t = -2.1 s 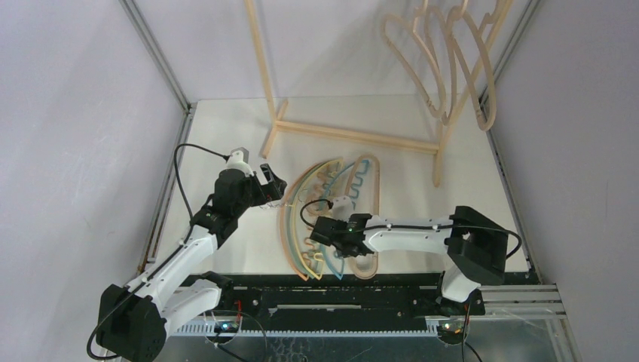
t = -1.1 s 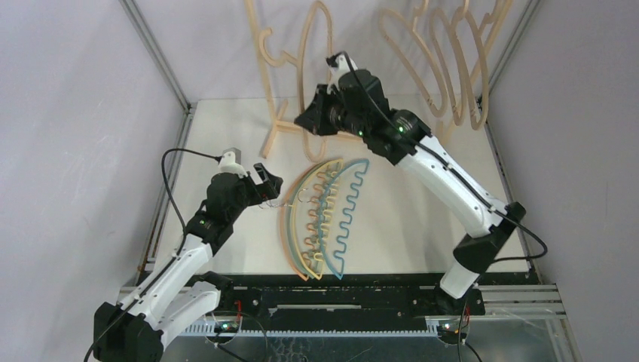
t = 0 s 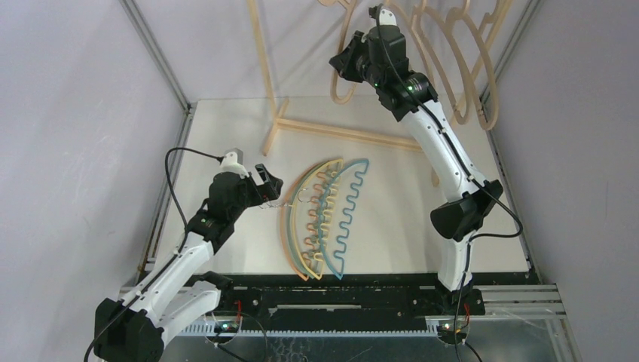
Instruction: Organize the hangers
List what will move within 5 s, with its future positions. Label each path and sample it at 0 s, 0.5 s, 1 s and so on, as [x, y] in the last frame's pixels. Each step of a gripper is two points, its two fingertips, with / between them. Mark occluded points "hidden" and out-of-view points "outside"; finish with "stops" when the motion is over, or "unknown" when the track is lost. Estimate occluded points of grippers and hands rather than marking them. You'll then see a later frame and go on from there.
wooden hanger: [347, 30] [363, 28] [379, 30] [398, 39] [385, 46] [378, 46] [391, 48] [410, 51] [439, 56] [428, 52] [421, 50]
wooden hanger: [415, 53] [418, 53] [418, 53] [431, 52] [440, 54] [444, 57] [452, 58] [454, 57] [454, 57] [453, 57] [448, 58]
wooden hanger: [440, 60] [444, 59] [444, 58] [451, 54] [454, 56] [456, 59] [462, 60] stops
robot's right gripper: [338, 61]/[338, 61] [350, 55]/[351, 56] [365, 51]/[366, 52] [384, 63]/[385, 64] [377, 74]/[400, 81] [374, 91]/[398, 95] [394, 47]/[395, 47] [348, 34]/[348, 34] [361, 26]/[361, 26] [410, 37]/[410, 37] [452, 47]/[452, 47]

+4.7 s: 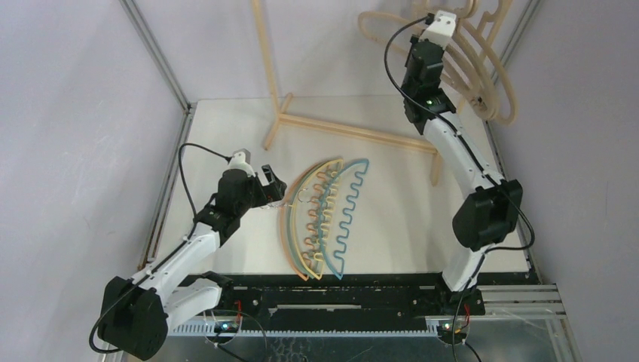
wooden hanger: [417, 48] [424, 52] [415, 48] [414, 50] [407, 52] [411, 53] [432, 58] [466, 58] [473, 61] [476, 65] [478, 64]
wooden hanger: [451, 57] [445, 58] [449, 57] [443, 59] [439, 57] [438, 57] [446, 59] [470, 58] [477, 62] [480, 65] [482, 64]
wooden hanger: [465, 60] [465, 60] [466, 60] [458, 61] [448, 59] [445, 58] [455, 60] [475, 59] [481, 62] [484, 66] [486, 65]
wooden hanger: [482, 63] [488, 63] [486, 63] [478, 63] [470, 62] [468, 60] [470, 62] [481, 59] [485, 63] stops
robot's right gripper: [429, 44]/[429, 44] [449, 48]/[449, 48] [402, 75]/[402, 75] [361, 64]/[361, 64] [347, 36]/[350, 35] [377, 4]/[379, 4] [416, 14]/[418, 14] [467, 23]/[469, 24] [474, 36]/[476, 37] [400, 54]/[425, 51] [357, 87]/[381, 76]

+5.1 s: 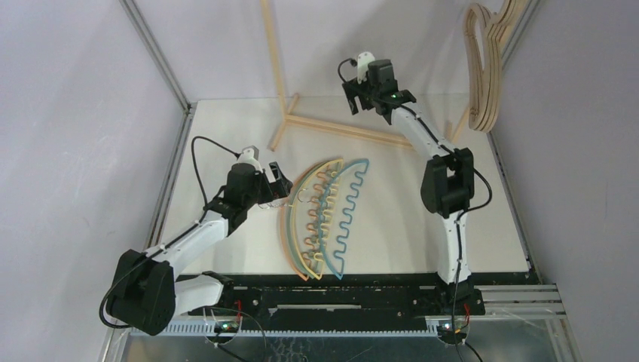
robot's right gripper: [353, 103]/[375, 92] [354, 121]/[374, 111] [353, 132]/[370, 124] [356, 137]/[369, 129] [359, 138]/[367, 133] [359, 149]/[365, 143] [353, 160]/[368, 148] [352, 136]/[373, 124] [308, 205]/[327, 189] [319, 229]/[332, 222] [321, 230]/[321, 230]

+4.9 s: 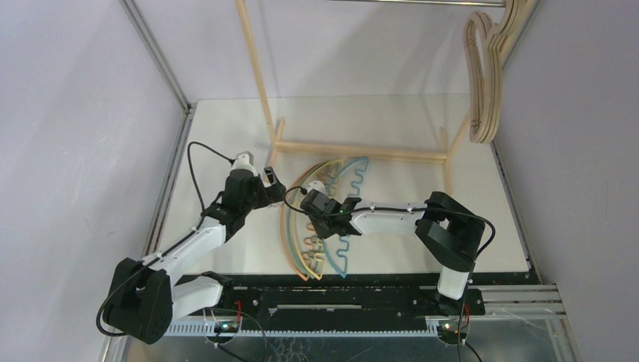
blue plastic hanger: [339, 211] [349, 202] [354, 163] [356, 99] [336, 66] [331, 52] [342, 44] [364, 41] [370, 49] [366, 57] [370, 70]
robot's right gripper: [320, 231]/[322, 230] [333, 218]/[333, 218] [345, 155]/[345, 155] [345, 106]/[345, 106] [320, 77]/[320, 77] [314, 68]/[314, 68] [318, 59]/[318, 59] [345, 53]/[345, 53] [347, 73]/[374, 79] [330, 138]/[366, 135] [305, 226]/[329, 212]

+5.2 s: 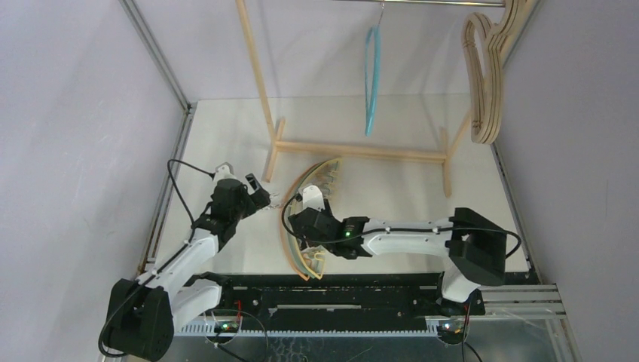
blue plastic hanger: [372, 76] [391, 56] [396, 53] [394, 55] [383, 61] [383, 66] [382, 66] [378, 69] [378, 68] [375, 66] [373, 64]
yellow plastic hanger: [313, 215] [313, 215] [313, 215] [315, 210] [321, 191] [333, 143] [327, 87] [326, 59] [327, 58] [334, 54] [344, 51]
robot's right gripper: [298, 234]/[318, 224] [291, 242]/[303, 236] [294, 239]/[298, 237] [296, 238]/[296, 238] [310, 210]/[310, 210] [325, 156]/[325, 156] [306, 86]/[306, 86] [310, 74]/[310, 74] [312, 70]/[312, 70] [318, 69]/[318, 69] [328, 65]/[328, 65]

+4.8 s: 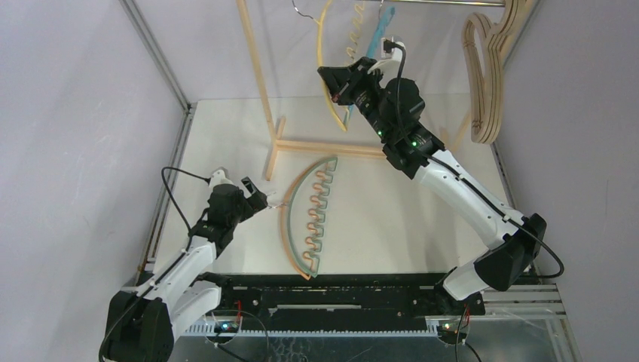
blue plastic hanger: [370, 61] [379, 70] [393, 68] [400, 73] [403, 72] [405, 69] [401, 61] [393, 58] [402, 59] [392, 59] [397, 62]
yellow plastic hanger: [338, 52] [356, 48] [345, 48] [332, 56] [340, 65] [346, 67] [340, 58] [343, 58] [340, 61] [335, 64] [329, 69]
green plastic hanger: [308, 215] [308, 215] [308, 215] [308, 215] [308, 215] [308, 215] [307, 213] [309, 209] [322, 195] [331, 211] [329, 210]
robot's right gripper: [323, 68]/[323, 68] [337, 61]/[337, 61] [341, 77]/[355, 81] [306, 136]/[335, 128] [287, 230]/[306, 216] [285, 245]/[301, 235] [287, 240]/[290, 238] [298, 234]/[298, 234] [315, 188]/[315, 188] [308, 218]/[313, 214] [313, 232]/[320, 227]

